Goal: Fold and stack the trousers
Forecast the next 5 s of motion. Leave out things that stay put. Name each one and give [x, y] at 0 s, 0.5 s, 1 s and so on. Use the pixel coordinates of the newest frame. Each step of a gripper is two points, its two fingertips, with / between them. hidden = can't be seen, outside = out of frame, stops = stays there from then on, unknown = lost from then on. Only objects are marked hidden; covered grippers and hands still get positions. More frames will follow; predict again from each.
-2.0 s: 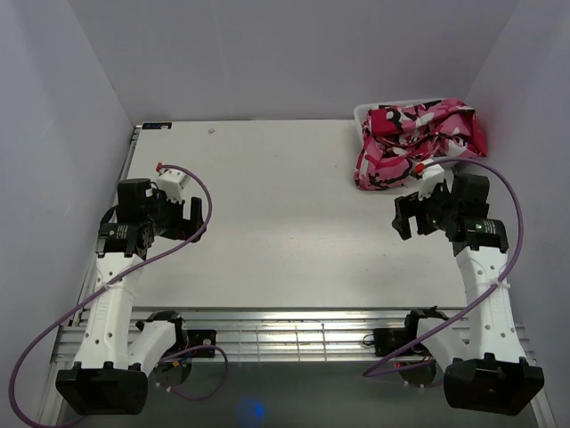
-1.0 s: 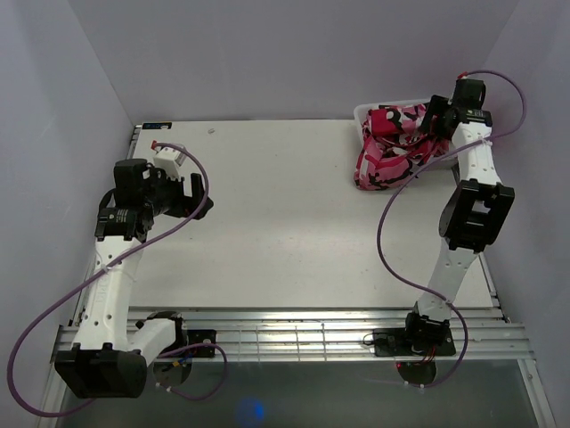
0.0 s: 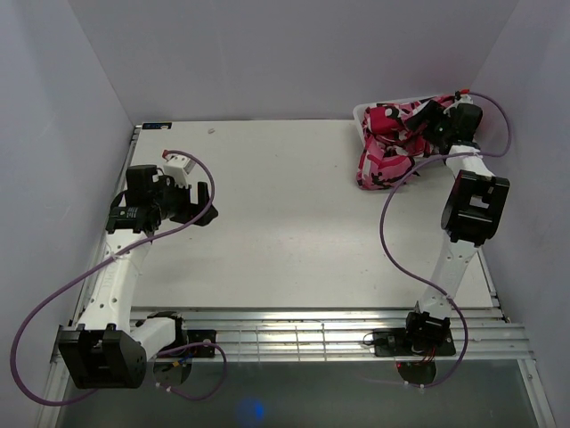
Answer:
pink camouflage trousers: [412, 139] [412, 139] [402, 111] [392, 82] [302, 122] [291, 209] [304, 187] [297, 186] [346, 212] [356, 204] [271, 242]
robot's left gripper: [192, 206]/[217, 212] [193, 208]/[218, 213] [193, 211]/[218, 216] [187, 209]/[213, 214] [181, 201]/[209, 204] [176, 189]/[205, 193] [177, 197]/[206, 202] [180, 204]/[208, 209] [193, 197]/[218, 204] [198, 189]/[221, 199] [194, 192]/[217, 193]
robot's right gripper: [406, 121]/[423, 131] [409, 113]/[424, 127] [412, 116]/[413, 117] [423, 71]/[424, 71] [402, 18]/[403, 18] [307, 88]/[308, 87] [342, 145]/[343, 144] [344, 120]/[345, 120] [314, 137]/[315, 136] [379, 160]/[380, 159] [331, 169]/[330, 167]

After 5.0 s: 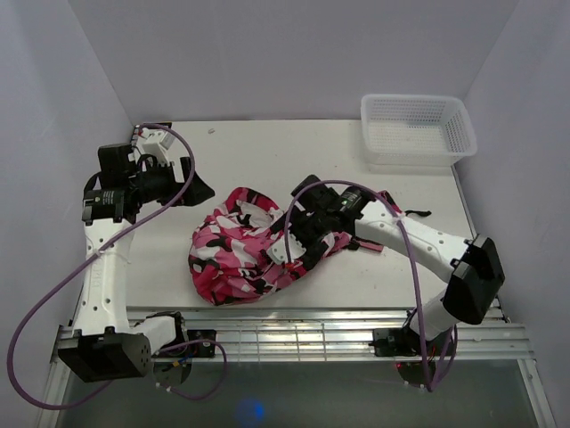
pink camouflage trousers: [265, 245] [272, 250] [272, 251] [283, 250] [309, 246] [310, 246] [310, 246] [297, 224] [285, 201] stops
robot's left gripper: [190, 191]/[214, 192] [214, 221]/[233, 226] [226, 186]/[246, 198] [238, 192]/[244, 199] [223, 203]/[223, 203] [242, 168]/[251, 178] [262, 200]/[263, 202] [174, 162]/[174, 162] [155, 233]/[168, 231] [140, 158]/[159, 163] [182, 180]/[195, 179]
robot's right gripper: [301, 252]/[282, 229] [344, 221]/[344, 193] [347, 241]/[350, 219] [368, 230]/[368, 228] [403, 225]/[403, 225] [402, 227]/[402, 227] [402, 228]/[402, 228] [418, 226]/[418, 226] [436, 230]/[442, 223] [425, 228]/[438, 204] [420, 254]/[428, 230]

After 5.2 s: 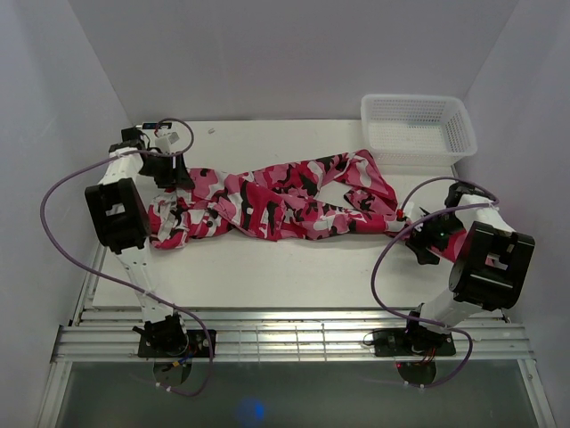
pink camouflage trousers: [288, 202] [286, 201] [280, 198] [275, 195] [274, 198] [278, 207] [281, 209] stops
robot's left gripper: [184, 187]/[195, 186] [175, 167]/[175, 167] [152, 156]/[152, 156] [147, 146]/[147, 146] [139, 159]/[139, 159] [148, 181]/[151, 179] [153, 194]/[163, 188] [145, 206]/[157, 202] [143, 217]/[155, 212] [153, 212]/[153, 212] [142, 212]/[152, 210]
robot's right gripper: [420, 262]/[426, 240] [430, 231]/[430, 231] [423, 257]/[431, 233] [425, 241]/[425, 240] [438, 235]/[438, 235] [438, 242]/[442, 233] [439, 251]/[448, 229] [437, 262]/[444, 239] [430, 255]/[433, 239] [436, 240]/[436, 240] [444, 233]/[444, 233]

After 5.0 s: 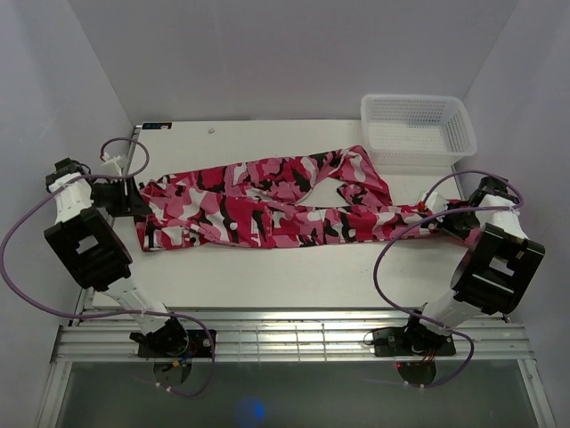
pink camouflage trousers: [284, 206] [284, 206] [285, 204] [286, 202] [281, 203] [255, 203] [237, 202] [242, 204] stops
robot's left gripper: [142, 212]/[152, 210] [147, 232]/[161, 229] [149, 234]/[151, 234] [132, 198]/[132, 198] [104, 170]/[104, 170] [83, 148]/[83, 148] [90, 141]/[90, 141] [109, 153]/[116, 148] [122, 183]/[134, 178] [139, 210]/[150, 205] [137, 215]/[148, 210]
robot's right gripper: [444, 233]/[444, 233] [444, 234]/[444, 234] [444, 234]/[444, 234] [469, 212]/[469, 212] [525, 177]/[525, 177] [534, 159]/[534, 159] [413, 161]/[413, 161] [390, 162]/[408, 145] [386, 215]/[393, 203] [368, 212]/[377, 201] [368, 205]/[369, 204]

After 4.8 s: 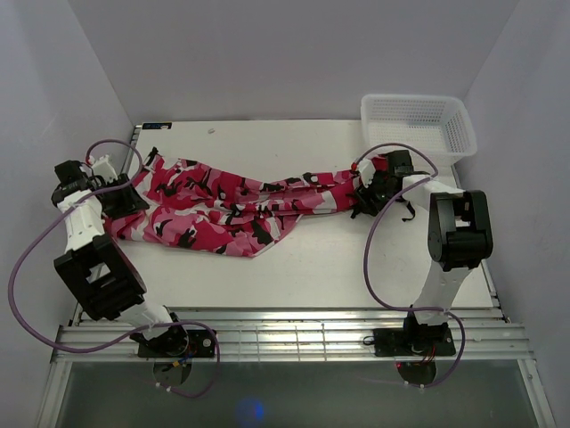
pink camouflage trousers: [242, 204] [244, 205] [260, 213] [260, 213] [260, 213] [258, 214] [271, 218] [303, 219] [303, 219] [298, 217] [290, 213]
robot's left gripper: [137, 211]/[148, 206] [135, 227]/[147, 223] [133, 235]/[144, 231] [135, 238]/[146, 234] [134, 235]/[146, 230] [134, 241]/[146, 236] [130, 242]/[135, 240] [128, 235]/[141, 230] [147, 196]/[166, 195] [190, 165]/[210, 168] [189, 166]/[189, 166]
robot's right gripper: [363, 211]/[371, 202] [379, 206]/[379, 206] [444, 206]/[444, 206] [429, 241]/[446, 229] [387, 240]/[407, 241] [386, 233]/[386, 233] [440, 220]/[441, 220] [466, 242]/[467, 242] [462, 250]/[462, 250] [462, 257]/[463, 257] [471, 262]/[472, 262]

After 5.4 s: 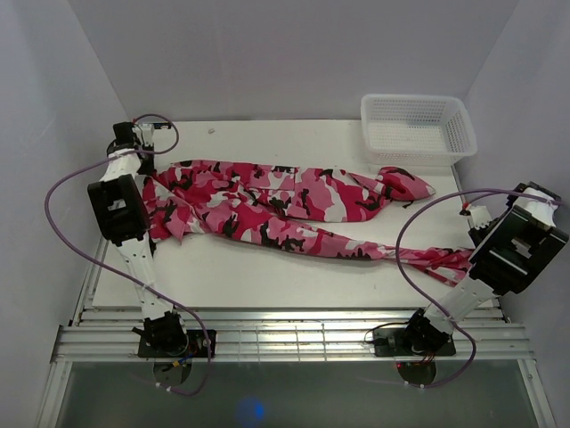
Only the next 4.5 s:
pink camouflage trousers: [283, 210] [284, 208] [285, 207] [285, 206] [285, 205] [285, 204] [286, 211] [282, 219] [278, 223] [278, 223]
robot's left gripper: [151, 172]/[151, 172] [148, 172]/[171, 173] [133, 228]/[155, 229] [146, 239]/[162, 233] [151, 226]/[152, 225] [117, 198]/[117, 198] [129, 215]/[131, 214] [110, 233]/[114, 232] [95, 227]/[112, 226] [130, 225]/[144, 224]
robot's right gripper: [484, 272]/[484, 271] [472, 269]/[473, 269] [464, 264]/[464, 263] [463, 262]/[463, 262] [467, 255]/[467, 255] [477, 247]/[477, 246] [462, 263]/[462, 262] [475, 260]/[483, 253] [486, 258]/[498, 230] [460, 251]/[460, 225]

